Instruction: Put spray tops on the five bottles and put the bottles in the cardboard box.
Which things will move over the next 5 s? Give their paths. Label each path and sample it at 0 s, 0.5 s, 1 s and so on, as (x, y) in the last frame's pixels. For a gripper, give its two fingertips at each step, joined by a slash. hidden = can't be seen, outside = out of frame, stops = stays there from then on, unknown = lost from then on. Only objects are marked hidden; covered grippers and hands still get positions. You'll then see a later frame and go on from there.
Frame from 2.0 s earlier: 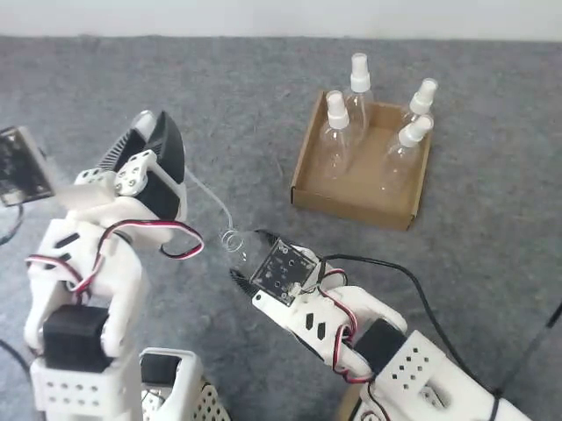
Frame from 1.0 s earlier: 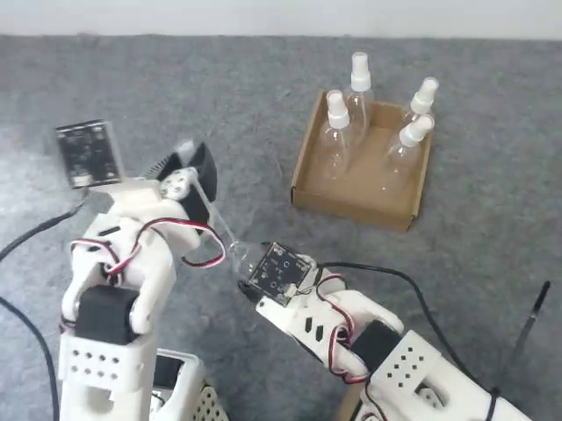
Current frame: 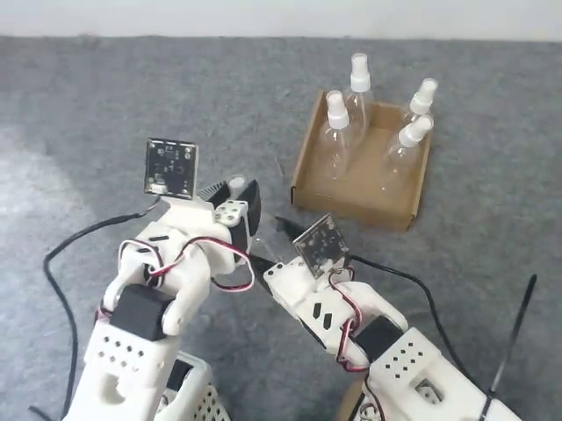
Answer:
clear plastic bottle: (274, 240) (279, 240) (293, 222) (309, 195) (293, 162) (276, 179) (303, 182) (341, 166) (364, 160) (366, 160) (357, 164)
white spray top with tube: (245, 199) (252, 203) (274, 178) (300, 138) (282, 98) (263, 116) (294, 121) (341, 108) (373, 103) (382, 111) (368, 117)
left gripper: (228, 181)/(256, 180) (236, 184)/(264, 184) (220, 183)/(267, 192) (204, 184)/(269, 201) (226, 197)/(284, 225) (238, 197)/(291, 233) (235, 193)/(291, 225) (234, 193)/(292, 220) stops
right gripper: (241, 251)/(273, 217) (247, 250)/(279, 214) (262, 224)/(301, 198) (277, 186)/(325, 170) (260, 154)/(308, 138) (245, 172)/(291, 155) (269, 171)/(318, 157) (306, 152)/(359, 142) (335, 141)/(388, 134) (341, 134)/(391, 128) (334, 144)/(379, 138)

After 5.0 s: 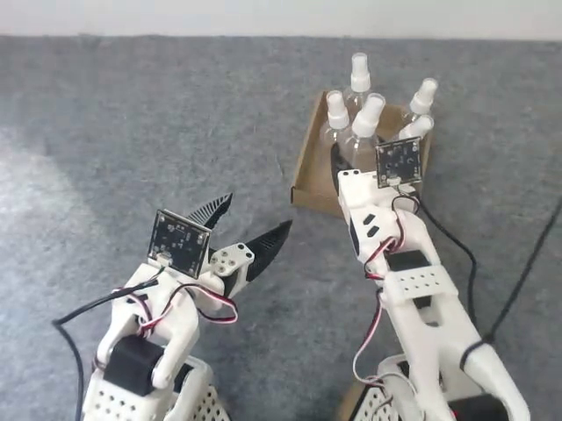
clear plastic bottle: (357, 164) (356, 169) (355, 173) (355, 173) (355, 173) (356, 173) (357, 173) (357, 174) (358, 175) (361, 179) (359, 180)
white spray top with tube: (368, 117) (364, 125) (362, 130) (362, 130) (363, 130) (365, 129) (366, 129) (368, 131) (369, 133) (378, 151) (374, 154)
right gripper: (334, 144)/(379, 138) (332, 152)/(377, 145) (331, 157)/(375, 150) (331, 157)/(375, 150) (332, 157)/(375, 150) (334, 157)/(377, 151) (336, 157)/(378, 151) (337, 159)/(379, 152) stops

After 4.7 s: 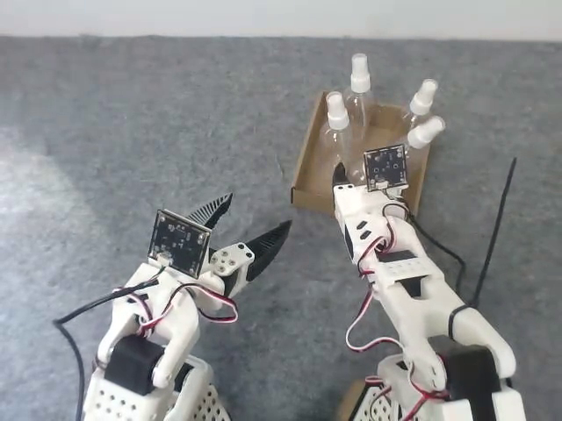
white spray top with tube: (379, 159) (370, 150) (367, 150) stops
left gripper: (233, 193)/(292, 220) (233, 193)/(292, 220) (233, 193)/(292, 220) (233, 193)/(292, 220) (233, 194)/(292, 221) (230, 196)/(289, 222) (219, 204)/(271, 224) (203, 220)/(239, 233) (188, 236)/(207, 241) (181, 251)/(188, 252) (179, 251)/(187, 252)
right gripper: (340, 162)/(381, 156) (335, 163)/(377, 156) (334, 154)/(378, 148) (333, 146)/(379, 140) (336, 133)/(382, 128) (349, 142)/(389, 138) (362, 198)/(391, 193) (365, 234)/(386, 230) (367, 270)/(380, 266) (369, 291)/(377, 289) (369, 291)/(377, 289)

